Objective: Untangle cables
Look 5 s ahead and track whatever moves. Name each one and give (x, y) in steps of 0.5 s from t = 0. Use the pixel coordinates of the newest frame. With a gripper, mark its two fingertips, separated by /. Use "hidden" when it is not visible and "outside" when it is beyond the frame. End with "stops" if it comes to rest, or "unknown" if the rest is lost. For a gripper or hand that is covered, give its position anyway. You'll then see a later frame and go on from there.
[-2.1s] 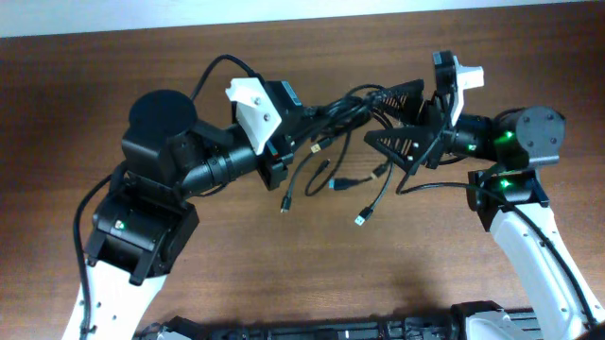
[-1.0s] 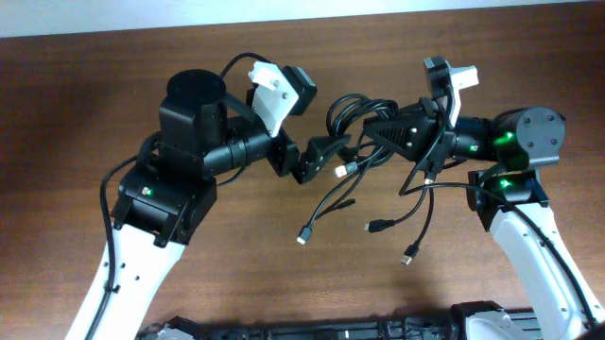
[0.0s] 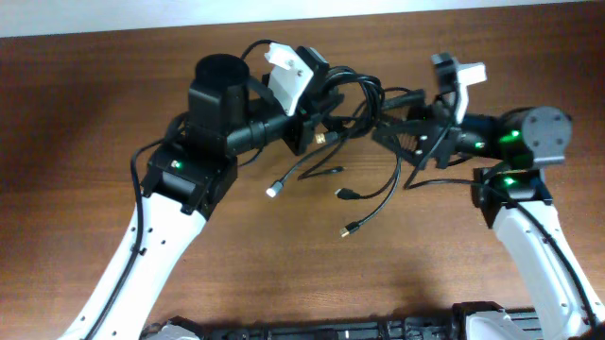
tangled black cables: (354, 130) (361, 144) (373, 142) (382, 141) (387, 140) (392, 138) (384, 135) (389, 138) (386, 142) (378, 142) (391, 145)
robot's left gripper: (337, 94)/(339, 95) (350, 107)/(351, 108) (361, 108)/(362, 110) (369, 100)/(370, 102) (384, 106)/(385, 107) (392, 98)/(393, 99) (381, 98)/(381, 100) (391, 104)/(391, 105) (387, 108)/(387, 110) (379, 112)/(379, 114) (398, 111)/(398, 113)
robot's right gripper: (375, 132)/(373, 109) (395, 127)/(393, 105) (395, 130)/(392, 108) (394, 133)/(392, 110) (395, 135)/(392, 111) (396, 138)/(393, 107) (396, 153)/(395, 102) stops

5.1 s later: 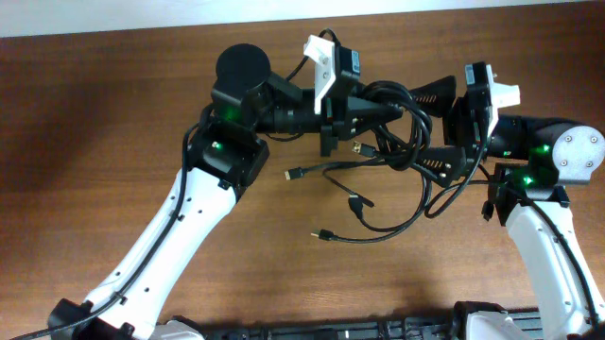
tangled black cables: (393, 145) (397, 145) (412, 146) (412, 168) (422, 203) (421, 222) (404, 178) (397, 148) (399, 140) (374, 126) (381, 133)
robot's left gripper: (398, 109)/(398, 110) (400, 109)/(400, 110) (417, 112)/(417, 114) (414, 133)/(414, 135) (433, 192)/(433, 193) (424, 212)/(423, 213) (396, 163)/(396, 165) (393, 117)/(393, 119) (393, 112)/(393, 114) (355, 90)/(355, 91) (382, 112)/(382, 114)
robot's right gripper: (396, 155)/(395, 101) (396, 153)/(396, 99) (396, 142)/(396, 106) (430, 103)/(431, 98) (435, 96)/(438, 85) (462, 86)/(469, 72) (462, 108)/(468, 83) (425, 128)/(425, 91) (412, 134)/(409, 98) (423, 128)/(423, 93) (420, 128)/(420, 93)

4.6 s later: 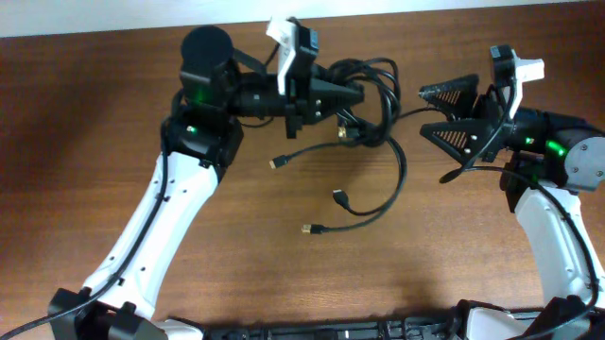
tangled black cables: (369, 123) (384, 135) (395, 136) (398, 138) (396, 141) (395, 142) (394, 143) (394, 164) (392, 176) (387, 162) (385, 144)
robot's left gripper: (362, 95)/(362, 97) (382, 111)/(382, 113) (395, 107)/(396, 109) (396, 109)/(396, 110) (370, 107)/(370, 108) (383, 113)/(383, 115) (390, 112)/(390, 113) (404, 148)/(403, 150) (401, 165)/(400, 167) (380, 126)/(379, 128) (383, 116)/(382, 117)
robot's right gripper: (420, 129)/(419, 94) (420, 128)/(420, 93) (420, 128)/(419, 93) (399, 144)/(395, 102) (397, 154)/(394, 102) (393, 157)/(389, 104) (389, 161)/(383, 107) (392, 161)/(388, 106) (409, 134)/(410, 87) (403, 145)/(401, 99) (398, 149)/(395, 101)

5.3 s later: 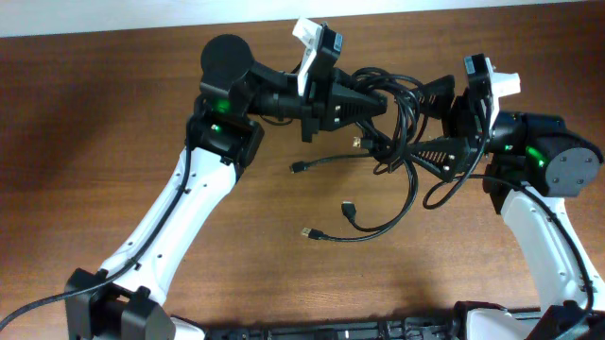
tangled black cables: (388, 138) (401, 142) (397, 159) (403, 166) (409, 172) (378, 136) (355, 113) (346, 109) (340, 125) (338, 149) (338, 152)
robot's left gripper: (384, 105)/(384, 107) (400, 113)/(400, 114) (396, 139)/(395, 141) (403, 158)/(403, 159) (405, 167)/(404, 168) (378, 125)/(378, 126) (342, 80)/(342, 80) (330, 76)/(330, 76) (327, 107)/(327, 107) (337, 122)/(338, 124) (341, 126)/(342, 128)
robot's right gripper: (398, 148)/(395, 100) (399, 142)/(397, 94) (399, 121)/(398, 86) (402, 107)/(402, 76) (444, 73)/(447, 61) (437, 94)/(436, 80) (452, 57)/(444, 71) (437, 88)/(450, 112) (400, 112)/(432, 121) (375, 142)/(421, 138) (373, 170)/(419, 135)

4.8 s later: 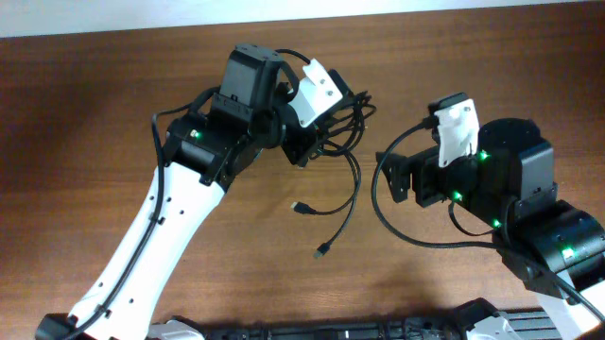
tangled black cables: (337, 144) (341, 165) (347, 181) (354, 182) (358, 187) (362, 198) (371, 179) (373, 165) (370, 164) stops
robot's left gripper: (334, 119)/(334, 120) (341, 145)/(341, 147) (351, 160)/(351, 162) (353, 155)/(353, 157) (360, 141)/(361, 143) (370, 166)/(370, 168) (349, 114)/(360, 178) (312, 100)/(344, 162) (331, 90)/(360, 134) (337, 86)/(361, 123) (339, 78)/(365, 117)
robot's right gripper: (378, 157)/(429, 135) (370, 180)/(404, 133) (368, 177)/(392, 135) (378, 162)/(378, 162) (363, 196)/(387, 144) (369, 169)/(371, 166) (375, 153)/(376, 152) (385, 134)/(386, 132) (375, 137)/(376, 136) (375, 137)/(376, 136) (369, 141)/(370, 140)

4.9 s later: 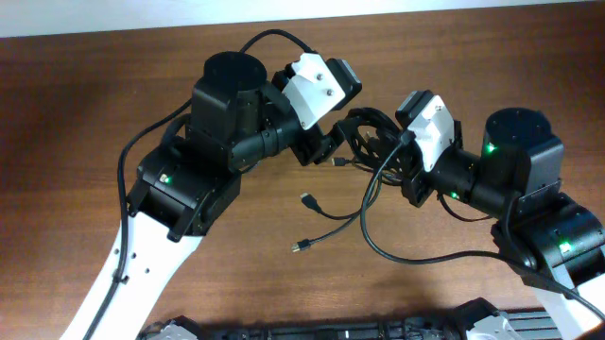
tangled black cables: (367, 161) (365, 161) (358, 165) (356, 168) (351, 159) (344, 141) (348, 126) (367, 115) (373, 118) (370, 116) (352, 112)
robot's left gripper: (340, 78)/(365, 117) (341, 82)/(363, 116) (343, 82)/(362, 120) (352, 89)/(366, 122) (364, 110)/(364, 111) (341, 92)/(341, 93) (304, 67)/(305, 67) (324, 75)/(324, 75) (341, 86)/(342, 86) (339, 87)/(339, 87) (285, 75)/(286, 75)
robot's right gripper: (371, 139)/(372, 139) (361, 147)/(361, 146) (355, 151)/(356, 150) (351, 158)/(351, 157) (349, 159)/(350, 157) (358, 160)/(399, 119) (378, 128)/(429, 119) (363, 119)/(411, 112) (367, 108)/(416, 105) (377, 114)/(429, 115) (369, 113)/(420, 112)

